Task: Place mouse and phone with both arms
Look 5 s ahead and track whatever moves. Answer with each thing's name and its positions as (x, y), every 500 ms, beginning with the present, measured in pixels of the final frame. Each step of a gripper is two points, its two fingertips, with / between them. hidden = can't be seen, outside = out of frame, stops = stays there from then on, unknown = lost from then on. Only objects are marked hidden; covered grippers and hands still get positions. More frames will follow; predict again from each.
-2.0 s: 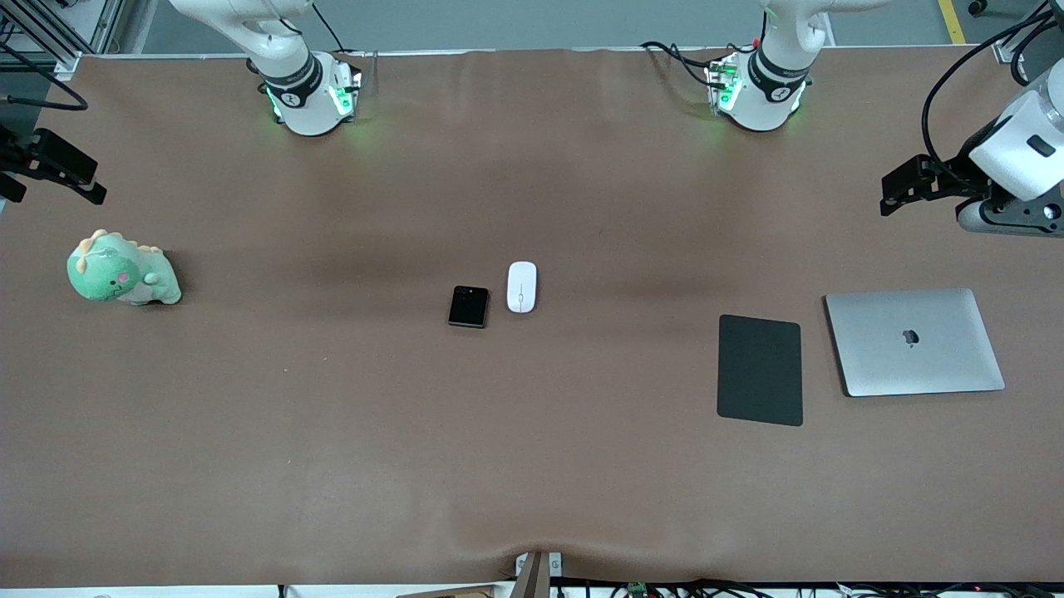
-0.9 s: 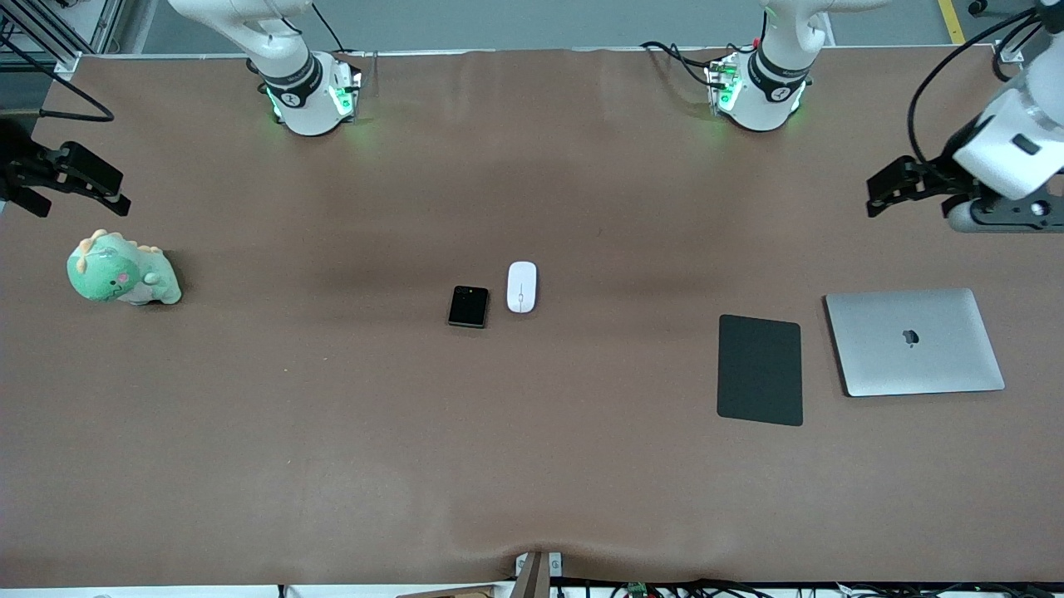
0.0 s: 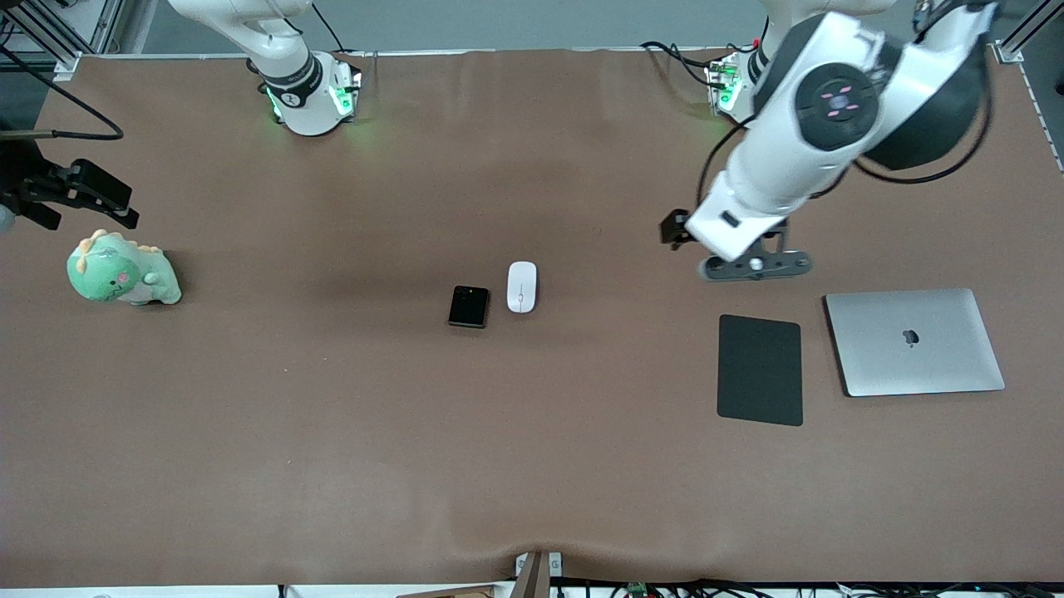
robot's left gripper: (674, 245)/(733, 241) (587, 264)/(641, 258) (531, 278)/(581, 270) (495, 288)/(542, 280) (478, 289)/(524, 282) (475, 294)/(520, 290) (492, 295)/(534, 291) (500, 293)/(541, 289) (507, 290)/(539, 287) (512, 295)/(539, 292) (562, 334)/(592, 325)
robot's right gripper: (62, 224)/(134, 223) (71, 232)/(141, 231) (102, 258)/(168, 257) (109, 262)/(174, 261) (144, 281)/(208, 276) (177, 289)/(239, 282) (194, 291)/(256, 282) (204, 294)/(264, 285) (233, 298)/(290, 288) (276, 305)/(330, 293) (339, 315)/(387, 309)

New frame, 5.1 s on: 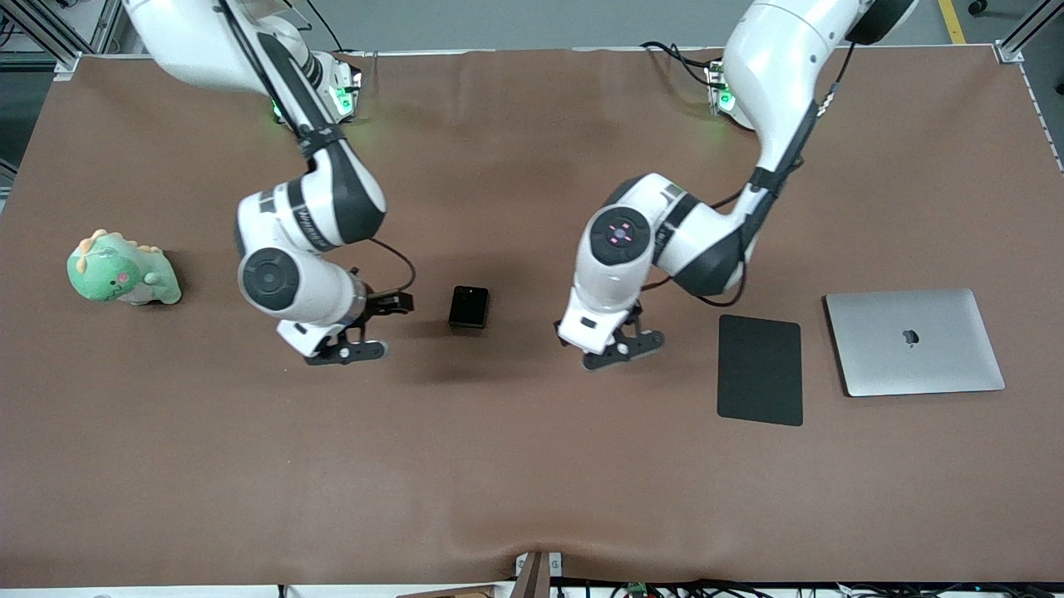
white computer mouse: hidden hidden (735, 375) (776, 375) (767, 378) (765, 382) stops
small black phone: (469, 306) (469, 306) (469, 306) (469, 306) (469, 306) (469, 306) (469, 306) (466, 305) (442, 304) (391, 306) (347, 306)
robot's left gripper: (576, 341)/(606, 332) (658, 373)/(688, 364) (719, 388)/(751, 382) (760, 381)/(791, 384) (751, 379)/(780, 383) (741, 389)/(779, 394) (763, 390)/(812, 395) (833, 356)/(891, 357) (862, 310)/(929, 311) (875, 268)/(945, 272) (907, 226)/(982, 230)
robot's right gripper: (356, 313)/(403, 307) (414, 314)/(458, 312) (424, 310)/(467, 313) (433, 306)/(475, 311) (442, 305)/(483, 309) (445, 306)/(486, 310) (446, 305)/(487, 310) (448, 306)/(481, 311) (428, 302)/(462, 309) (374, 303)/(407, 309) (317, 309)/(351, 312)

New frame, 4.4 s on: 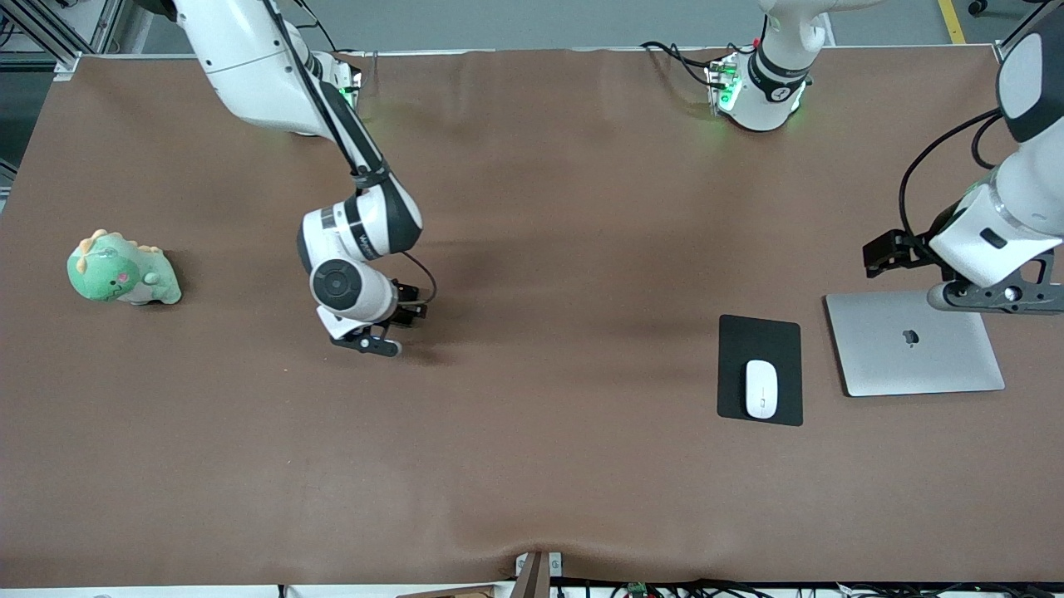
small black phone: (397, 306) (353, 306) (309, 307) (265, 307) (260, 308) stops
robot's left gripper: (871, 273)/(940, 276) (903, 232)/(977, 236) (920, 199)/(997, 206) (910, 192)/(984, 200) (919, 191)/(994, 198) stops
robot's right gripper: (381, 303)/(415, 310) (324, 308)/(358, 311) (284, 313)/(316, 313) (248, 309)/(280, 311) (238, 306)/(275, 309) (229, 315)/(267, 316) (187, 319)/(229, 318) (95, 323)/(152, 319) (13, 318)/(84, 313) outside/(34, 197) (43, 214)/(112, 204)

